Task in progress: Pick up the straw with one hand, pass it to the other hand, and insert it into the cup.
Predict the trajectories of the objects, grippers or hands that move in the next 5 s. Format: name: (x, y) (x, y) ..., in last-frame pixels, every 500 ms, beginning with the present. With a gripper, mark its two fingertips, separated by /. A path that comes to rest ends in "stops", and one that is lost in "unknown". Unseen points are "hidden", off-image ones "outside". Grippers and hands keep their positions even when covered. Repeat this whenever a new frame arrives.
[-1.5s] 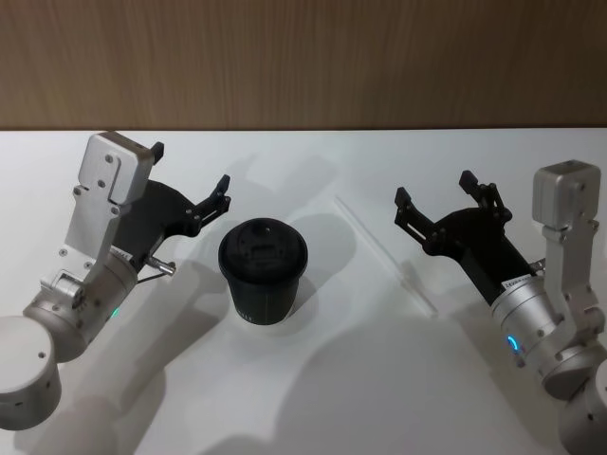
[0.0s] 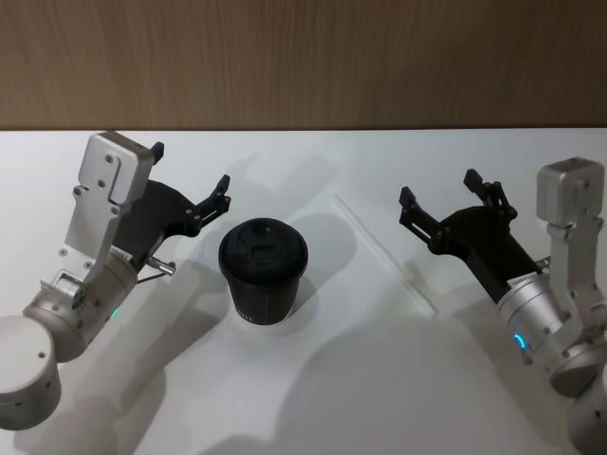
robot's right gripper: (406, 191)/(469, 173) (428, 203)/(489, 181) (433, 233)/(489, 208) (425, 253)/(476, 225) (417, 261)/(468, 229) (401, 274)/(451, 241) (385, 284)/(435, 253) (385, 289)/(434, 258) (381, 293)/(429, 262) (385, 290)/(419, 268) (396, 287)/(408, 279)

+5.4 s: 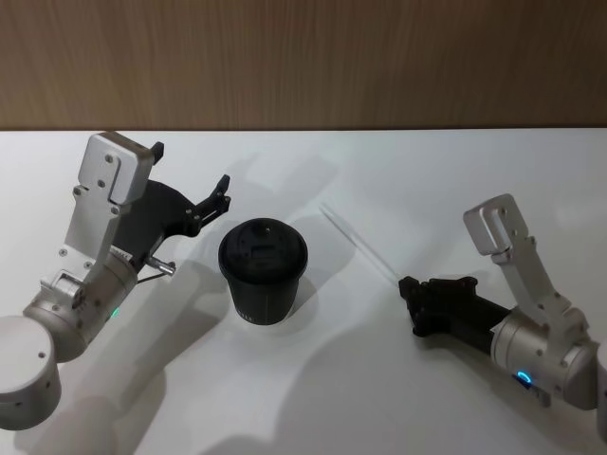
white translucent straw: (376, 258) (388, 242) (386, 185) (384, 129) (382, 72) (348, 70) (302, 82) (283, 80) (278, 81) stops
robot's left gripper: (161, 145)/(224, 178) (161, 145)/(224, 178) (161, 145)/(224, 178) (161, 145)/(224, 178) (161, 145)/(224, 178) (161, 145)/(224, 178) (161, 145)/(224, 178) (158, 142)/(222, 174) (165, 125)/(229, 154) (170, 101)/(228, 131) (177, 67)/(225, 97)
robot's right gripper: (404, 285)/(406, 283) (415, 258)/(416, 257) (427, 199)/(429, 199) (428, 148)/(430, 147) (408, 110)/(410, 109) (377, 106)/(378, 105) (334, 119)/(336, 118) (318, 121)/(320, 119) (314, 121)/(316, 119) stops

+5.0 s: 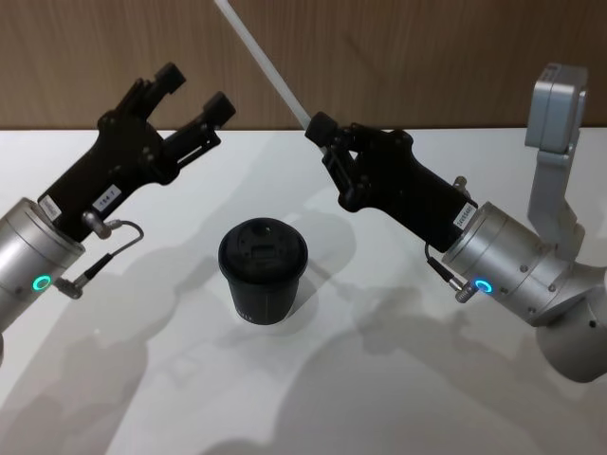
white translucent straw: (276, 81) (276, 81) (276, 81) (276, 81) (276, 81) (276, 81) (276, 81) (278, 78) (273, 79) (257, 75) (245, 77)
robot's left gripper: (177, 67)/(225, 97) (181, 50)/(220, 75) (203, 48)/(232, 62) (225, 44)/(250, 51) (245, 36)/(266, 39) (256, 25)/(275, 26) (269, 16)/(281, 18) (269, 20)/(272, 21) (263, 22)/(264, 22) (250, 19)/(250, 20) (244, 26)/(245, 26)
robot's right gripper: (312, 121)/(314, 119) (312, 121)/(314, 119) (312, 121)/(314, 119) (312, 121)/(314, 119) (312, 121)/(314, 119) (312, 121)/(314, 119) (312, 121)/(314, 119) (312, 121)/(314, 119) (312, 121)/(314, 119) (297, 125)/(319, 108) (285, 135)/(329, 99)

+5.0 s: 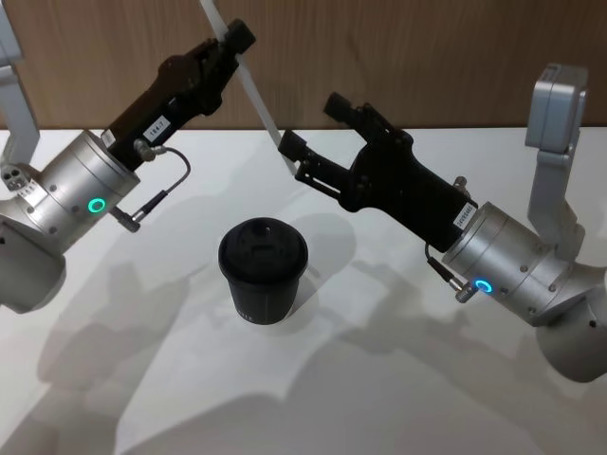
white translucent straw: (245, 77) (239, 89) (233, 100) (229, 112) (230, 119) (233, 122) (238, 124) (245, 130) (257, 182) (260, 202) (261, 211)
robot's left gripper: (244, 26)/(245, 26) (243, 46)/(244, 47) (242, 70)/(244, 71) (241, 87)/(242, 88) (242, 95)/(243, 96) (244, 98)/(245, 99) (249, 99)/(250, 100) (258, 106)/(259, 107) (263, 113)/(267, 116) (252, 110)/(274, 125) (222, 114)/(263, 142)

